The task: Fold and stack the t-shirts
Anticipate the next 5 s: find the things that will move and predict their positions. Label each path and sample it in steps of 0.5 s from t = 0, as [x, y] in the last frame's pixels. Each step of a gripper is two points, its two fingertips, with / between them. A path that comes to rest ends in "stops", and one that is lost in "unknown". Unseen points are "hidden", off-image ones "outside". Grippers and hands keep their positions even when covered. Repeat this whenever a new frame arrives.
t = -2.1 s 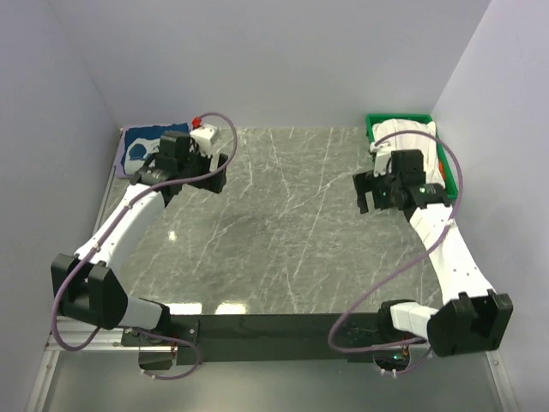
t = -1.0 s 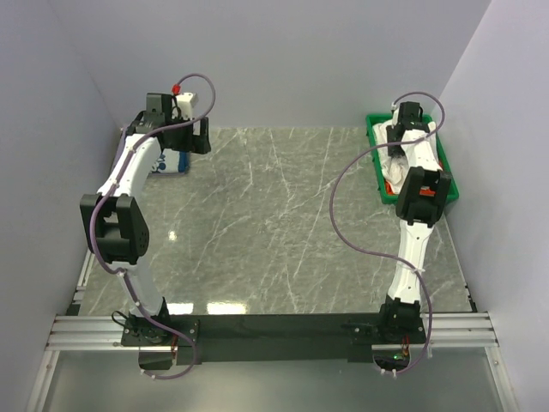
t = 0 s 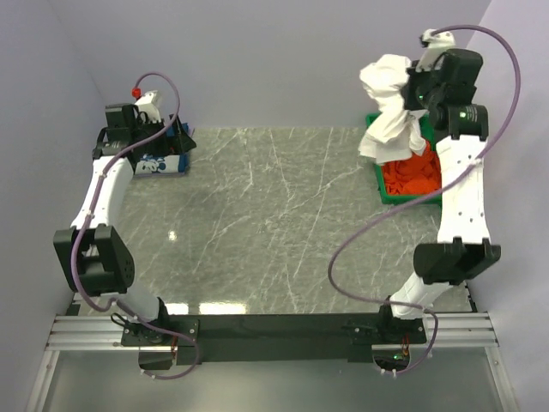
white t-shirt: [393, 112] [292, 215] [280, 229] [280, 230] [280, 230] [280, 230] [284, 203] [286, 160] [262, 196] [259, 201] [264, 208]
robot's left gripper: [170, 145]/[194, 143] [162, 147]/[186, 150] [220, 207]/[233, 225] [266, 253]/[267, 276] [283, 272]/[281, 286] [284, 284]/[284, 284] [256, 168]/[256, 168] [236, 63]/[236, 63] [167, 152]/[177, 155] [190, 188]/[201, 193] [208, 206]/[216, 209]
robot's right gripper: [402, 89]/[402, 89] [291, 173]/[310, 155] [316, 225]/[331, 217] [319, 250]/[328, 249] [321, 250]/[331, 251] [327, 253]/[327, 253] [334, 163]/[334, 163] [345, 89]/[345, 89] [253, 206]/[264, 191] [310, 195]/[319, 191] [315, 253]/[320, 249]

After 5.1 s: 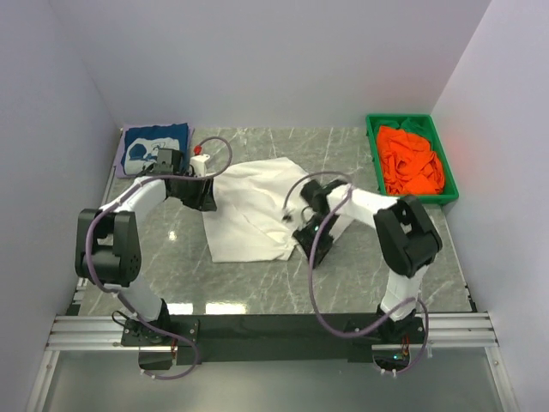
white t-shirt: [264, 209] [270, 210] [271, 212] [264, 232] [252, 238] [252, 238] [257, 235] [255, 237] [249, 240] stops
robot's left gripper: [208, 205]/[217, 208] [218, 231]/[226, 242] [225, 241]/[227, 245] [189, 245]/[193, 253] [193, 179]/[209, 185] [192, 181]/[208, 184] [205, 182]/[206, 182] [205, 180]/[205, 180] [199, 181]/[199, 181] stops
robot's right gripper: [311, 267]/[316, 263] [333, 213]/[346, 207] [346, 217]/[348, 216] [351, 248]/[357, 243] [320, 184]/[330, 181] [296, 183]/[310, 184] [309, 196]/[309, 196] [265, 205]/[267, 204] [285, 198]/[296, 191] [263, 194]/[276, 189] [258, 192]/[266, 190]

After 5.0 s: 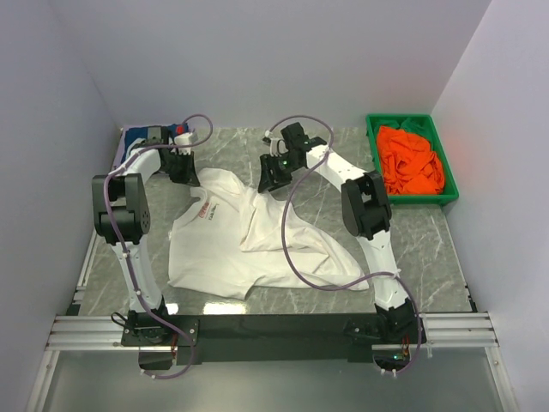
white t-shirt: [248, 240] [251, 237] [261, 226] [260, 246] [257, 243] [254, 240] [253, 239] [253, 239] [259, 210] [264, 182] [268, 173]
robot's left gripper: [199, 184]/[199, 184] [199, 182]/[199, 182] [190, 188]/[190, 188] [182, 232]/[185, 241] [188, 206]/[197, 211] [197, 204]/[197, 204] [193, 201]/[193, 201] [192, 200]/[192, 200] [187, 179]/[187, 179] [160, 100]/[160, 100] [81, 4]/[81, 4]
robot's right gripper: [258, 192]/[266, 190] [280, 186]/[280, 186] [352, 171]/[352, 171] [363, 219]/[363, 219] [363, 229]/[363, 229] [362, 232]/[375, 228] [354, 237]/[363, 227] [358, 238]/[358, 238] [363, 221]/[363, 221] [376, 134]/[376, 134] [446, 53]/[446, 53]

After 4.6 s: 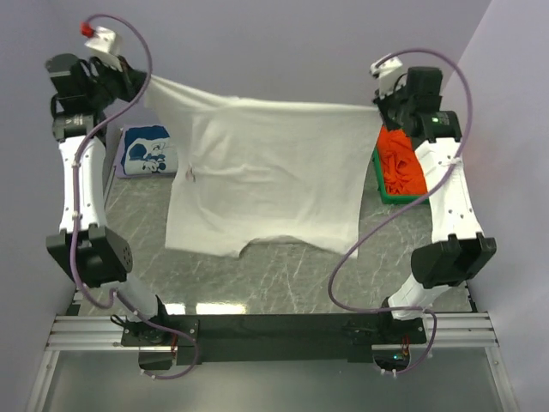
white t-shirt: [265, 170] [269, 174] [273, 177] [272, 241] [266, 270] [268, 256] [268, 230] [266, 220] [266, 227] [266, 237] [266, 237]
robot's left gripper: [145, 74]/[145, 74] [82, 18]/[82, 18] [26, 37]/[26, 37] outside [149, 147]/[149, 147] [188, 168]/[188, 168] [194, 121]/[194, 121] [199, 130]/[199, 130] [191, 151]/[191, 151] [197, 211]/[197, 211] [189, 199]/[189, 199]
robot's right gripper: [385, 112]/[385, 112] [462, 56]/[462, 56] [533, 74]/[533, 74] outside [392, 142]/[392, 142] [359, 167]/[359, 167] [360, 148]/[360, 148] [358, 144]/[358, 144] [366, 156]/[366, 156] [364, 184]/[364, 184] [365, 187]/[365, 187]

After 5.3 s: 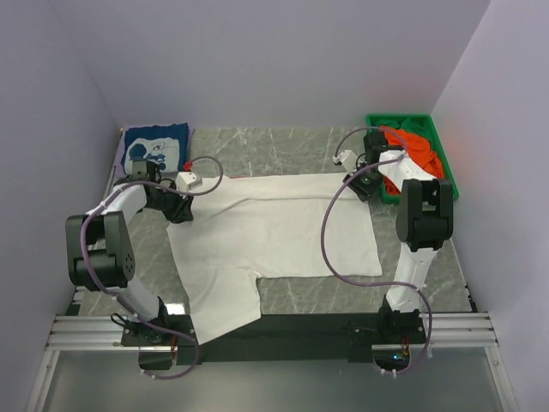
robot's left gripper: [189, 213]/[193, 218] [209, 166]/[215, 170] [218, 173]/[224, 176] [225, 175]/[225, 175] [226, 166]/[226, 166] [220, 172]/[226, 175] [219, 172]/[226, 174] [223, 173]/[228, 175] [225, 175]/[225, 175] [227, 175]/[227, 175] [221, 194]/[226, 196]
robot's right gripper: [361, 200]/[368, 191] [352, 181]/[360, 174] [351, 186]/[358, 180] [352, 186]/[359, 180] [352, 188]/[358, 183] stops

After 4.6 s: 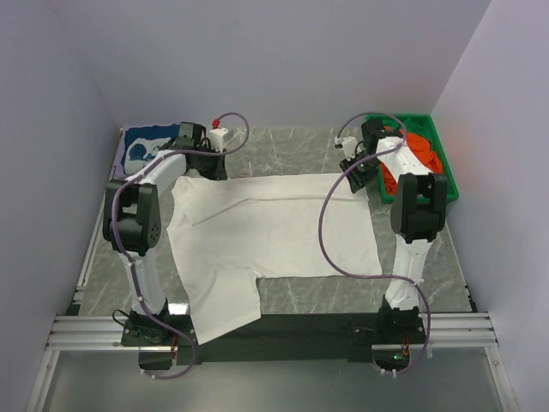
robot's left gripper: [227, 177]/[227, 177] [209, 191]/[216, 193] [195, 183]/[203, 186] [198, 186]/[205, 189] [202, 188]/[203, 189] [209, 192]/[211, 194] [198, 178]/[204, 181] [202, 184]/[207, 187] [208, 189]/[208, 189] [224, 222]/[224, 222] [221, 222]/[224, 229]

